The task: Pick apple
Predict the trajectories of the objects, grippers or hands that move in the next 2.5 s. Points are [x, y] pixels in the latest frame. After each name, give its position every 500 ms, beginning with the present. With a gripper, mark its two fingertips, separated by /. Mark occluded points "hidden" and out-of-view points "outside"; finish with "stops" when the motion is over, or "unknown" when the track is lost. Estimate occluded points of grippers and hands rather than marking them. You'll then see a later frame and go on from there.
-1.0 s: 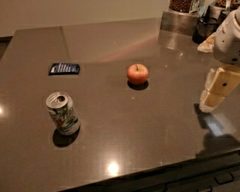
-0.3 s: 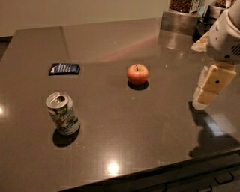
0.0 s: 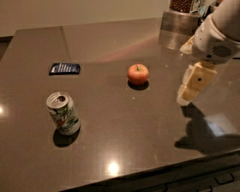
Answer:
robot gripper: [182, 102]/[181, 50] [160, 96]/[168, 52] [142, 91]/[155, 53] [134, 89]/[149, 56] [128, 86]/[140, 61] [127, 82]/[136, 64]

